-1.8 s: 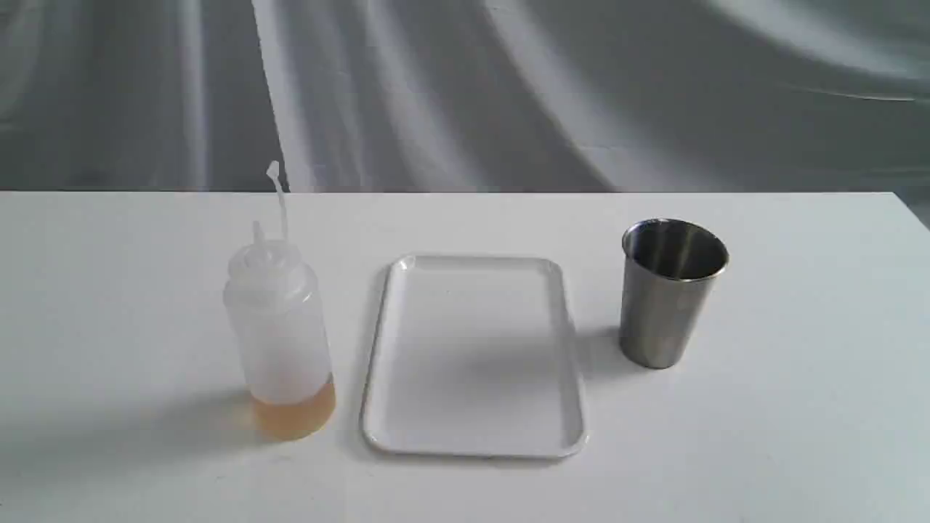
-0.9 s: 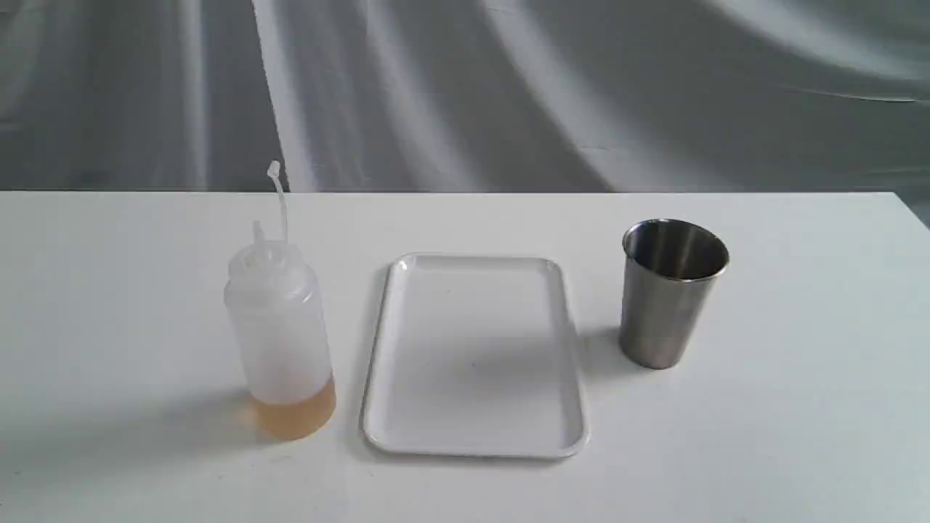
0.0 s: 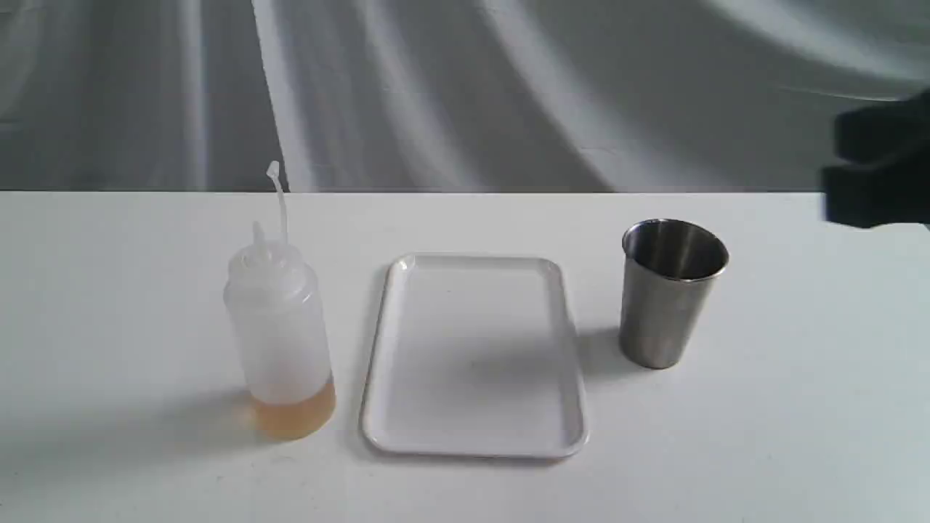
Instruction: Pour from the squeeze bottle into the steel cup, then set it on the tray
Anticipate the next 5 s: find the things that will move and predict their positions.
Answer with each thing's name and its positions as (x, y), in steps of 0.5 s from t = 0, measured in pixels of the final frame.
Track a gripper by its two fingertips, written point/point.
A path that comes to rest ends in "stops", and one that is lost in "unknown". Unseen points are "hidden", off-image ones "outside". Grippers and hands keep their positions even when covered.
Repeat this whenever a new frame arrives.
translucent squeeze bottle with amber liquid: (279, 336) (279, 336) (279, 336) (279, 336) (279, 336) (279, 336) (279, 336) (279, 336) (280, 336) (296, 305) (413, 302)
robot's right gripper: (833, 128)/(833, 128) (466, 287)/(466, 287) (370, 365)/(370, 365) (353, 371)/(368, 361) (302, 390)/(405, 324) (267, 367)/(367, 304) (232, 339)/(332, 284) (222, 358)/(318, 305) (237, 350)/(306, 312) (254, 325)/(323, 282) (379, 328)/(454, 279)

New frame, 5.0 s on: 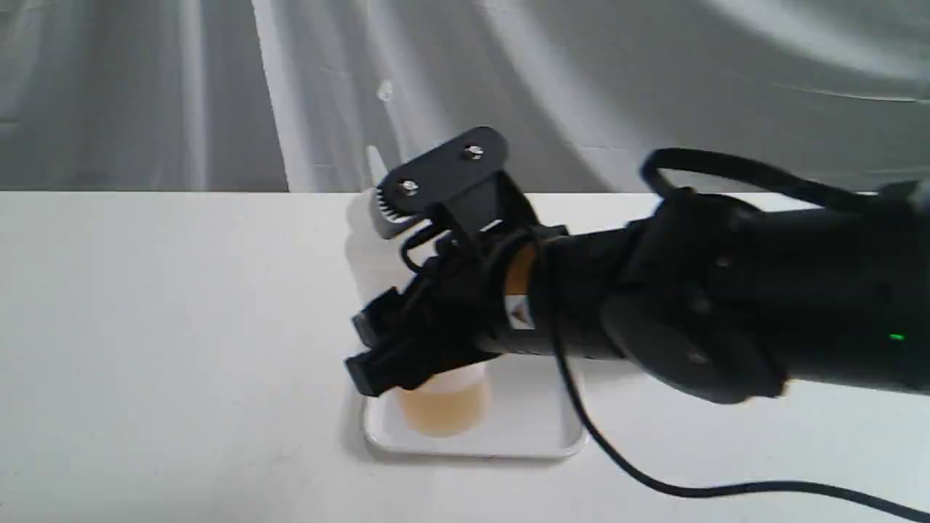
translucent squeeze bottle with amber liquid: (413, 302) (783, 315) (904, 298) (885, 208) (870, 178) (848, 158) (822, 159) (819, 190) (821, 193) (814, 185) (810, 178)
robot's right gripper: (379, 328)/(454, 279) (719, 325)/(808, 288) (856, 299)/outside (847, 223)/(928, 172) (827, 193)/(888, 132) (824, 185)/(871, 117) (790, 186)/(822, 114) (797, 235)/(823, 164) (823, 224)/(845, 151) (814, 210)/(835, 135) (797, 209)/(817, 133)

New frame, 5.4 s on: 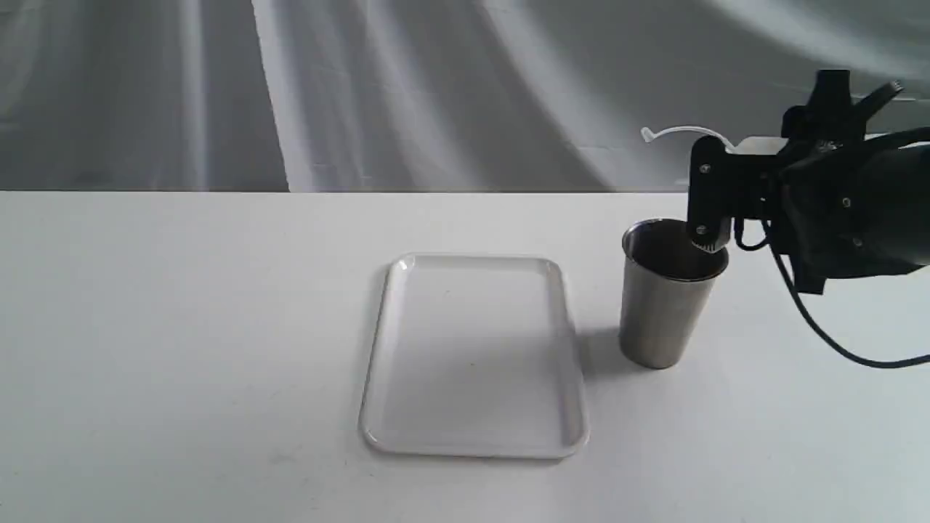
translucent squeeze bottle with amber liquid: (812, 176) (833, 169) (834, 164) (834, 161) (834, 161) (834, 161) (834, 163) (831, 170) (823, 178) (827, 166) (835, 120)
robot's right gripper: (802, 209)/(811, 133) (838, 203)/(822, 128) (849, 200)/(815, 130) (852, 199)/(812, 132) (852, 199)/(812, 132) (854, 198)/(814, 131) (853, 199)/(815, 131) (829, 204)/(829, 127) (808, 200)/(851, 131) (788, 186)/(870, 149) (814, 125)/(910, 95)

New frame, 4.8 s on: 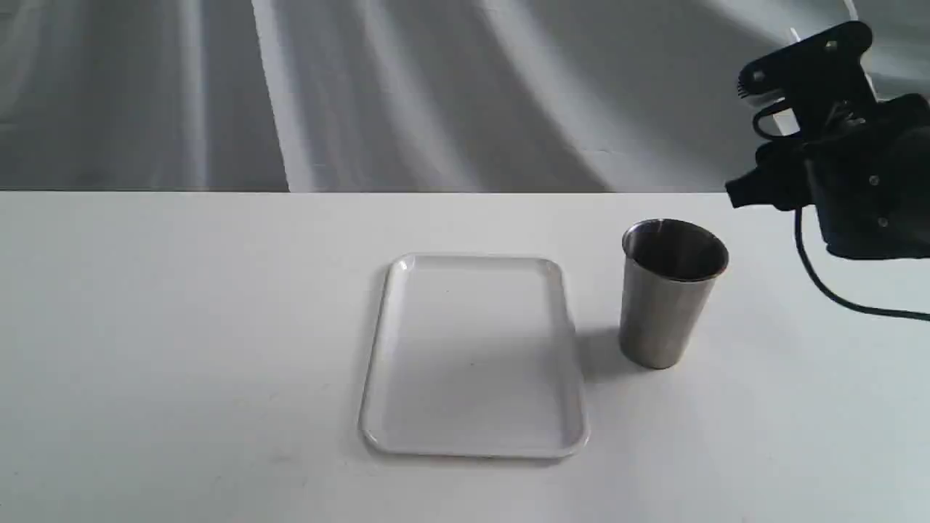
translucent squeeze bottle with amber liquid: (837, 148) (831, 78) (620, 51) (475, 153) (453, 224) (458, 245) (469, 264) (473, 268) stops
robot's right gripper: (798, 156)/(888, 125) (782, 89)/(877, 58) (581, 52)/(656, 14) (436, 165)/(496, 129) (413, 234)/(470, 205) (417, 255)/(473, 226) (431, 270)/(487, 242) (435, 273)/(491, 247) (436, 274)/(493, 249) (425, 281)/(504, 243) (431, 248)/(515, 208)

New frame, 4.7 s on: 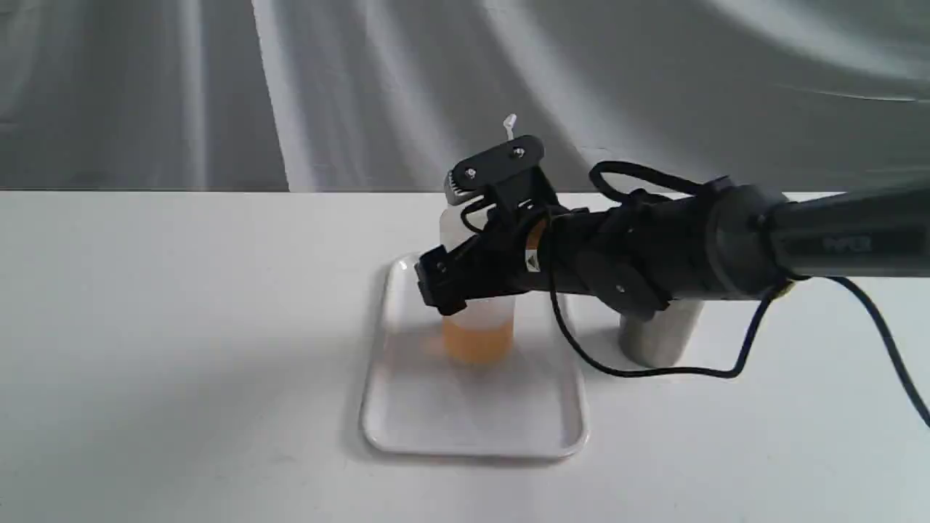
robot's right gripper: (426, 268)/(506, 230) (445, 240)/(533, 199) (486, 200)/(593, 144) (670, 247)/(678, 241) (683, 280)/(683, 280) (803, 294)/(803, 294) (896, 378)/(896, 378) outside outside outside outside

